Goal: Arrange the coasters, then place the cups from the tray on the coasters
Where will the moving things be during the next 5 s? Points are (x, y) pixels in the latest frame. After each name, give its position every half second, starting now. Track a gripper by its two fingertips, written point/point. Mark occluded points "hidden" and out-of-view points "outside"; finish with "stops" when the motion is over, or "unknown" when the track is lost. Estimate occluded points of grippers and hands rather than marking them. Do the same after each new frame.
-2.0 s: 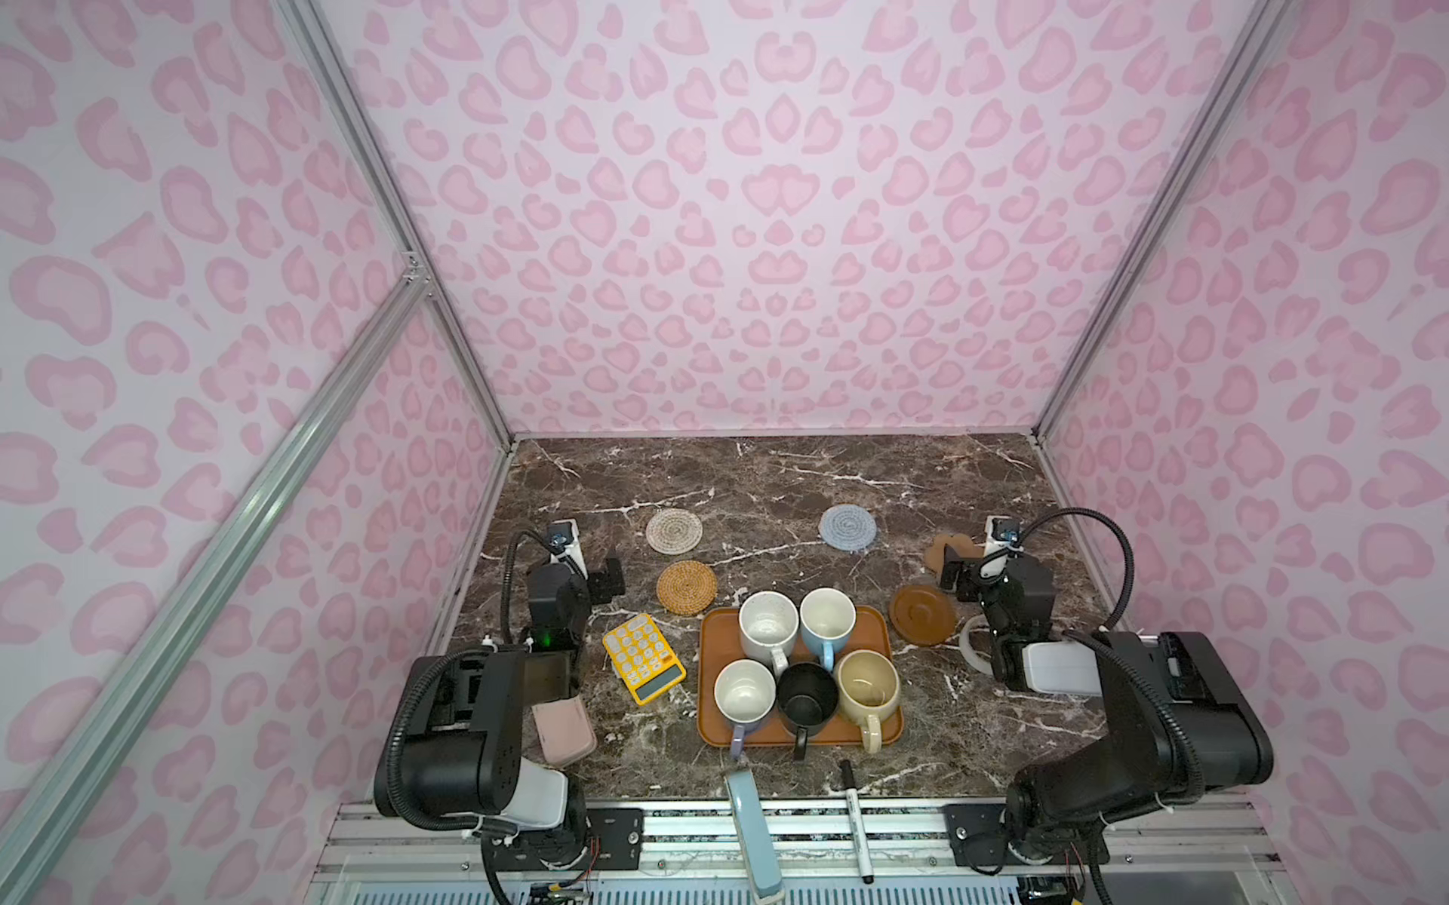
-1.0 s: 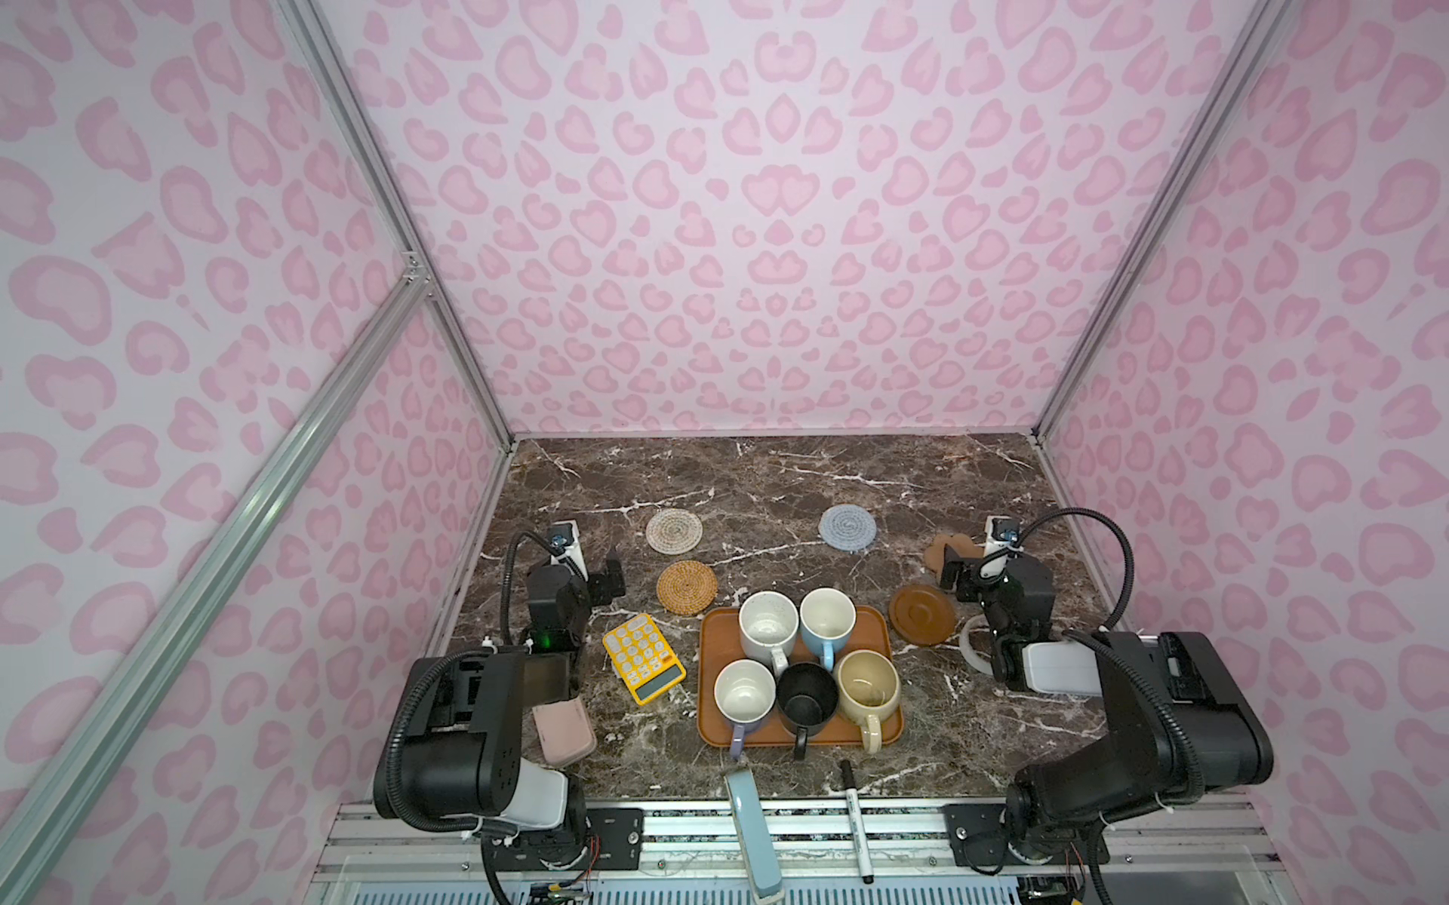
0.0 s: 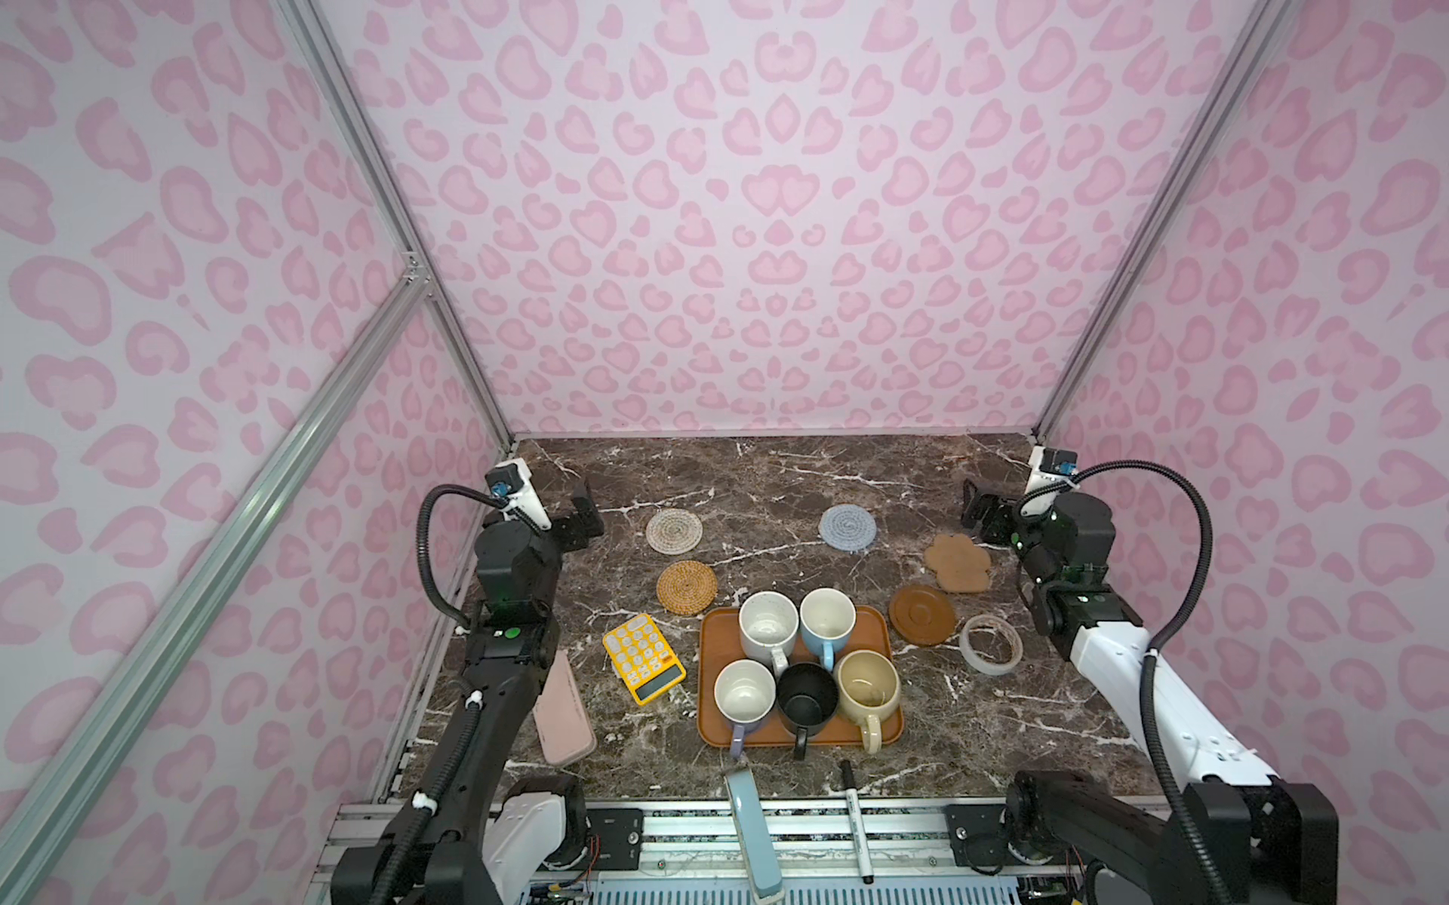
robot's left gripper: (522, 496)/(580, 483) (557, 490)/(606, 470) (622, 514)/(671, 498) (655, 521)/(686, 512) (667, 529)/(695, 523) (672, 536)/(699, 529) (661, 502)/(700, 490) (641, 582)/(679, 569) (671, 586)/(705, 582) (690, 583)/(718, 581) (714, 572)/(740, 570)
robot's right gripper: (967, 482)/(1024, 491) (890, 491)/(939, 492) (772, 523)/(815, 509) (741, 534)/(784, 519) (756, 534)/(799, 526) (761, 535)/(803, 528) (774, 527)/(818, 521) (797, 538)/(846, 529) (802, 548)/(850, 539) stops

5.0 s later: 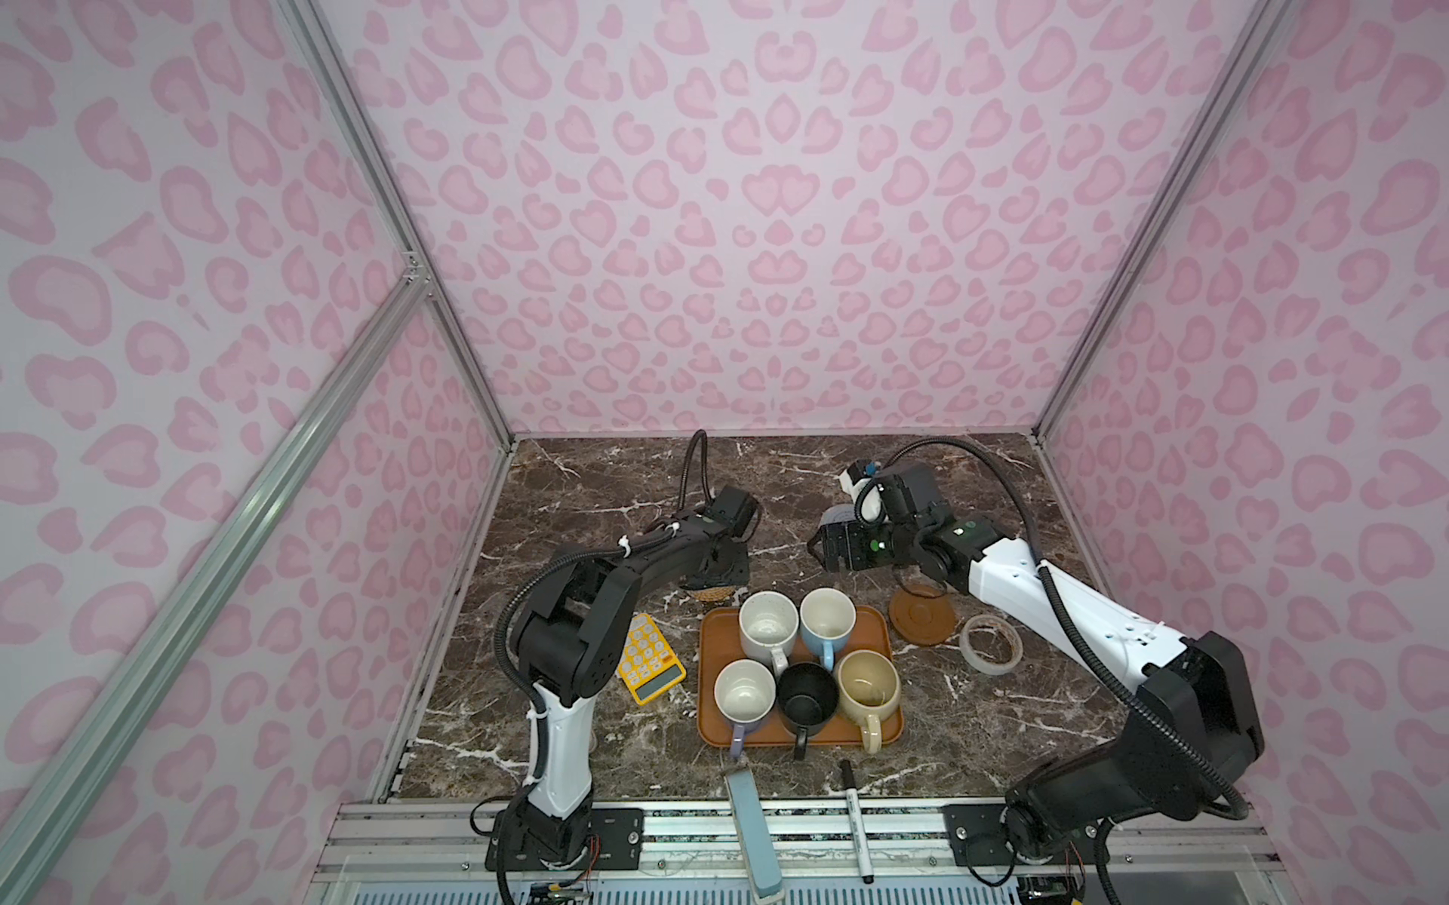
tan rattan round coaster: (713, 579) (729, 563) (744, 546) stops
robot's left gripper: (714, 572)/(740, 570) (740, 551)/(765, 548) (746, 536)/(771, 532) (742, 534)/(767, 530) (740, 521)/(768, 516) (719, 482)/(770, 470) (719, 529)/(765, 512) (743, 529)/(787, 511) (752, 529)/(796, 511) stops
robot's right gripper: (808, 547)/(855, 540) (807, 549)/(854, 543) (808, 551)/(854, 545) (807, 553)/(853, 547) (807, 551)/(853, 545) (831, 533)/(881, 531) (840, 524)/(887, 524) (832, 526)/(877, 525) (834, 523)/(864, 522) (832, 529)/(859, 528) (820, 539)/(846, 535)

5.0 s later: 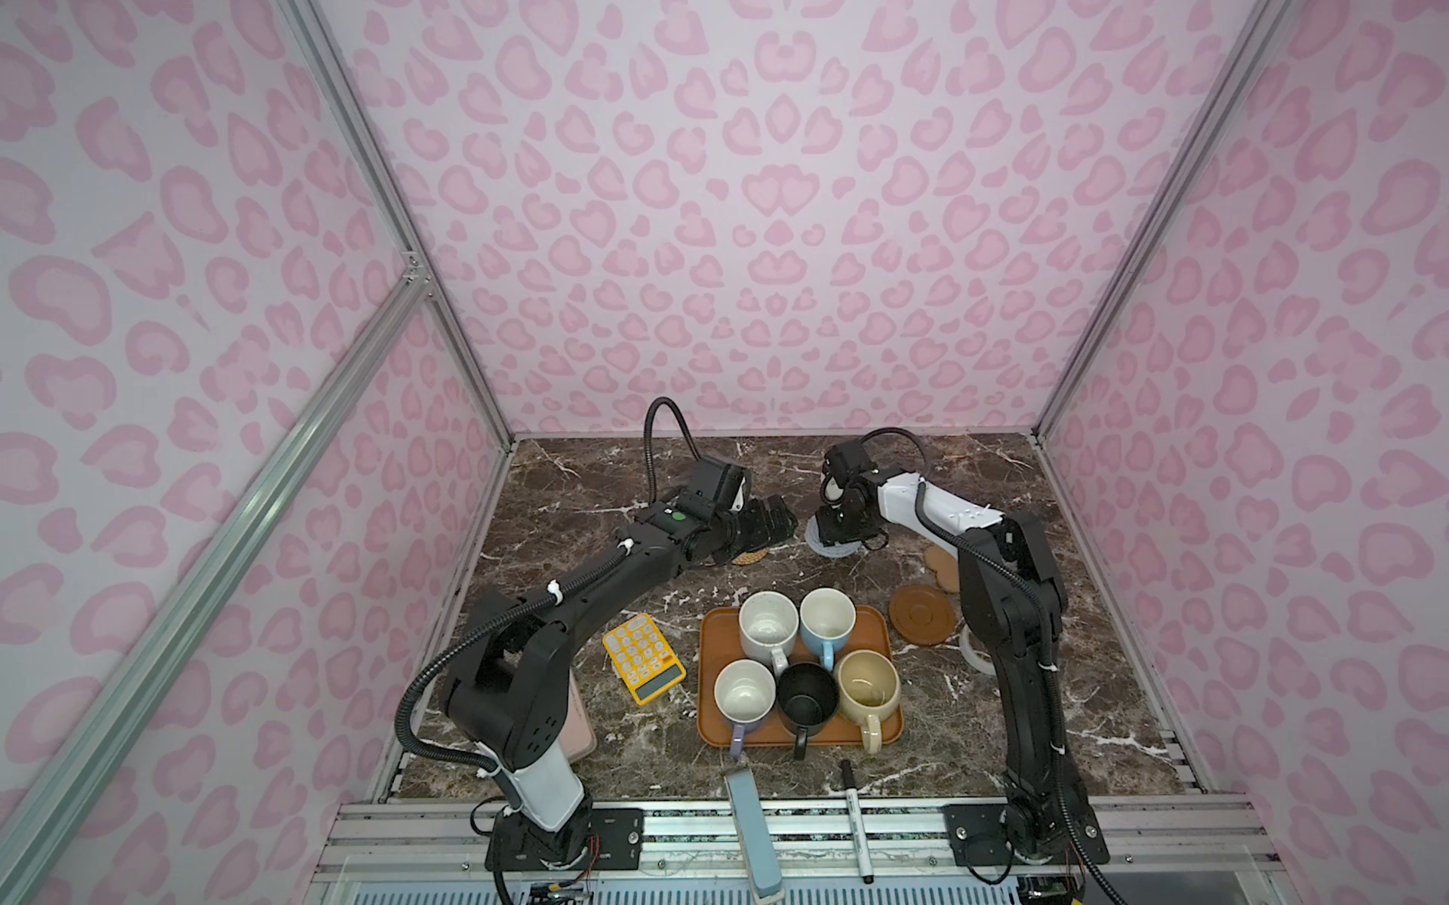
brown wooden round coaster: (921, 613) (921, 613) (921, 613) (921, 613) (921, 613) (921, 613) (921, 613) (921, 615) (915, 614) (903, 596) (884, 569)
robot's left gripper: (752, 538)/(795, 519) (749, 540)/(792, 522) (747, 543)/(790, 524) (739, 531)/(783, 512) (734, 515)/(778, 496) (785, 534)/(832, 523) (807, 551)/(857, 542) (815, 545)/(866, 538) stops
robot's right gripper: (819, 540)/(844, 536) (808, 552)/(833, 547) (800, 550)/(824, 546) (796, 525)/(828, 520) (846, 524)/(899, 522) (893, 585)/(942, 592) (898, 608)/(933, 613) (890, 620)/(920, 623) (882, 613)/(908, 614) (870, 593)/(894, 594) (854, 566)/(876, 568)

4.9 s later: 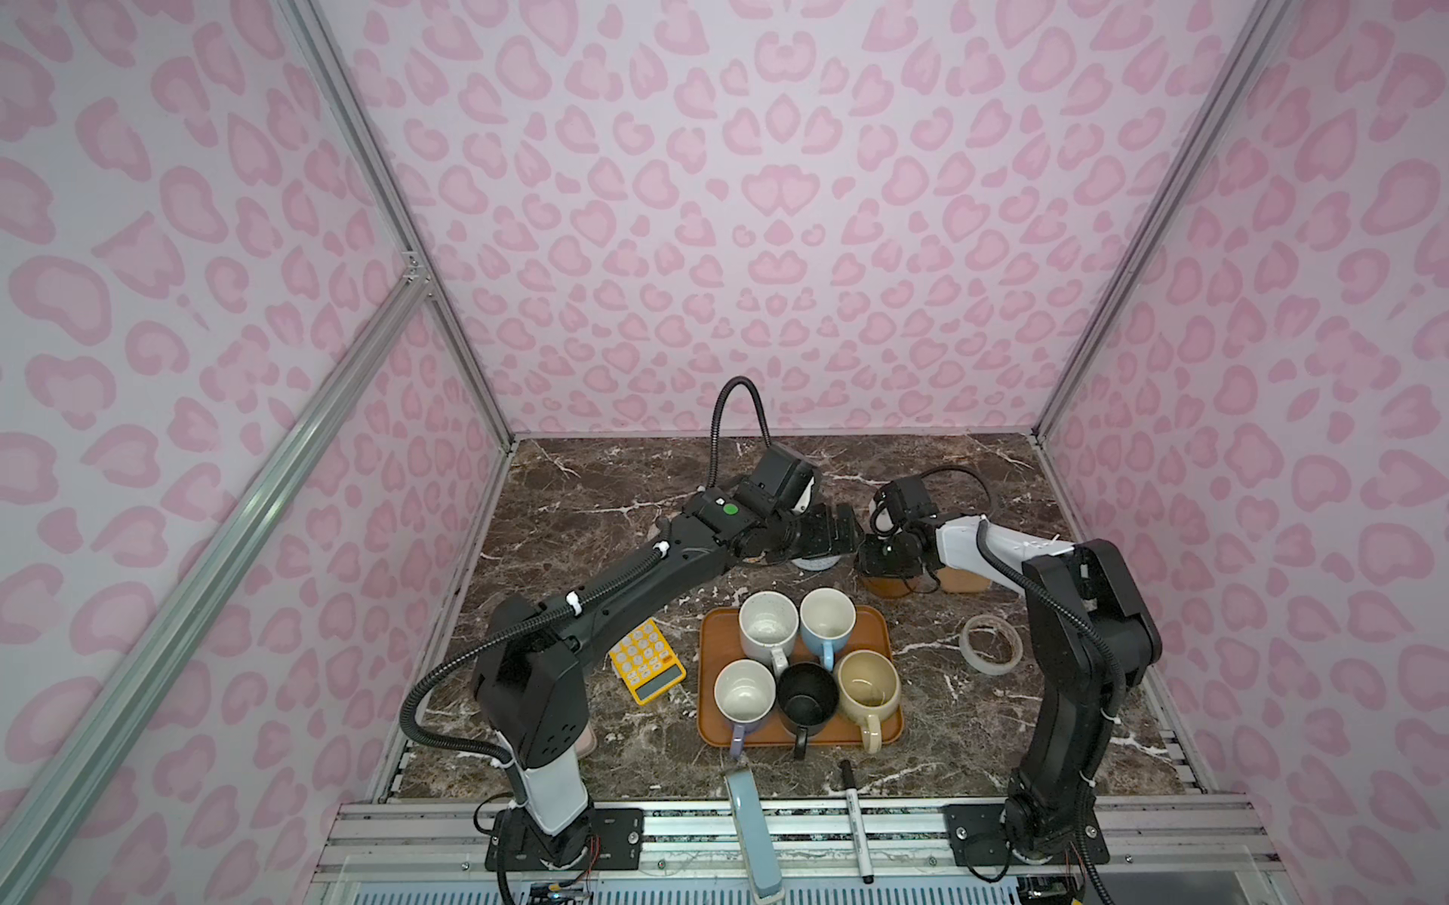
robot's left gripper: (810, 543)/(861, 533) (807, 537)/(857, 526) (805, 538)/(855, 527) (805, 538)/(855, 526) (801, 528)/(851, 517) (811, 540)/(861, 529) (844, 539)/(893, 528) stops
robot's right gripper: (854, 569)/(877, 571) (851, 552)/(873, 555) (850, 543)/(872, 546) (852, 544)/(875, 547) (853, 513)/(896, 517) (906, 544)/(961, 551) (958, 569)/(1001, 580) (969, 572)/(1003, 584) (961, 571)/(997, 580) stops

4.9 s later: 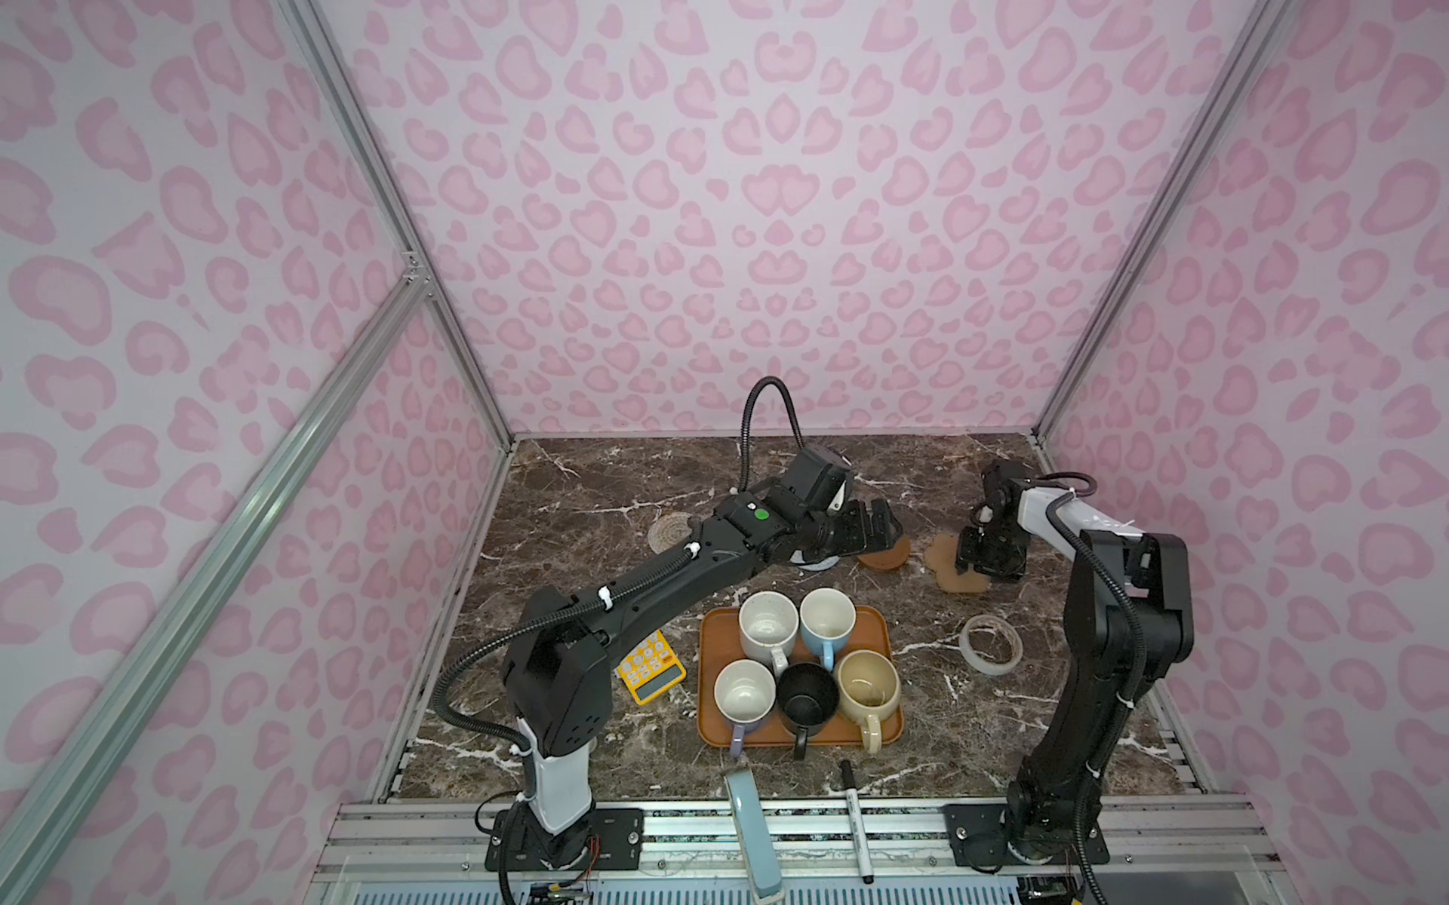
robot's left gripper: (849, 538)/(899, 528) (846, 541)/(896, 530) (844, 542)/(894, 531) (838, 536)/(888, 524) (835, 537)/(885, 526) (831, 540)/(881, 529) (812, 523)/(863, 511) (698, 549)/(748, 534) (704, 586)/(748, 567) (753, 639)/(790, 619) (770, 652)/(796, 638)
robot's right gripper: (956, 571)/(987, 580) (951, 556)/(980, 566) (952, 550)/(980, 560) (928, 545)/(963, 545) (921, 559)/(952, 557) (923, 547)/(953, 545) (923, 506)/(980, 507) (931, 505)/(987, 514) (861, 559)/(911, 550) (834, 607)/(883, 590) (836, 622)/(882, 604)

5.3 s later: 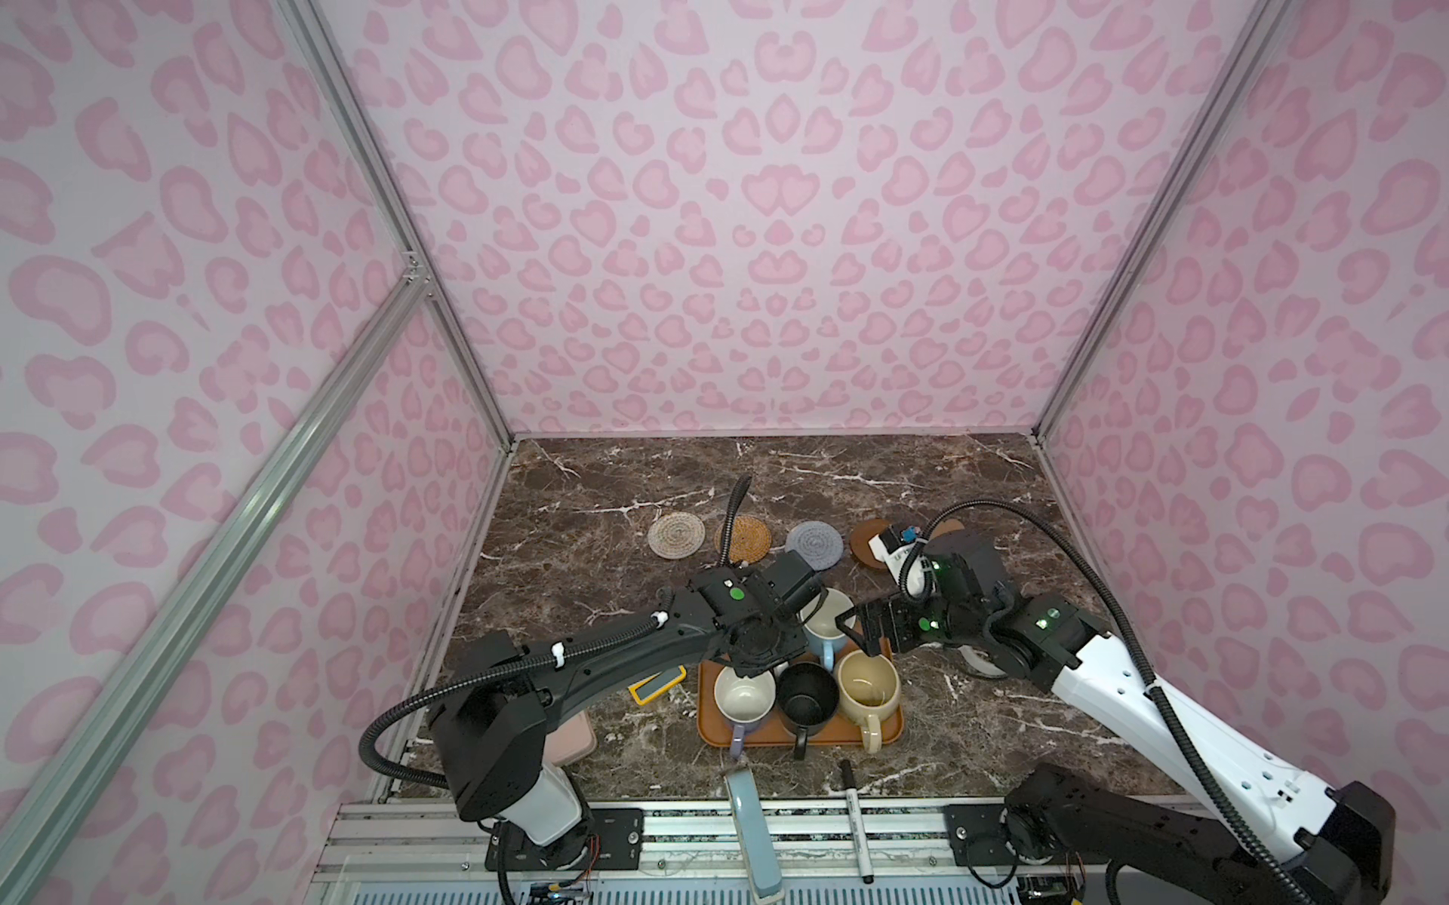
white mug: hidden hidden hidden hidden hidden hidden hidden (697, 522) (684, 510) (672, 501) (672, 505)
robot's left gripper: (773, 653)/(796, 641) (774, 656)/(794, 646) (777, 657)/(791, 651) (776, 655)/(785, 652) (771, 654)/(780, 650) (766, 639)/(775, 636) (745, 599)/(755, 597) (685, 566)/(695, 565) (664, 533)/(673, 532) stops
robot's right gripper: (837, 622)/(883, 605) (844, 628)/(891, 609) (847, 627)/(895, 609) (846, 626)/(895, 608) (845, 623)/(893, 605) (840, 621)/(888, 603) (810, 614)/(855, 591) (762, 583)/(809, 563) (744, 573)/(792, 557) stops

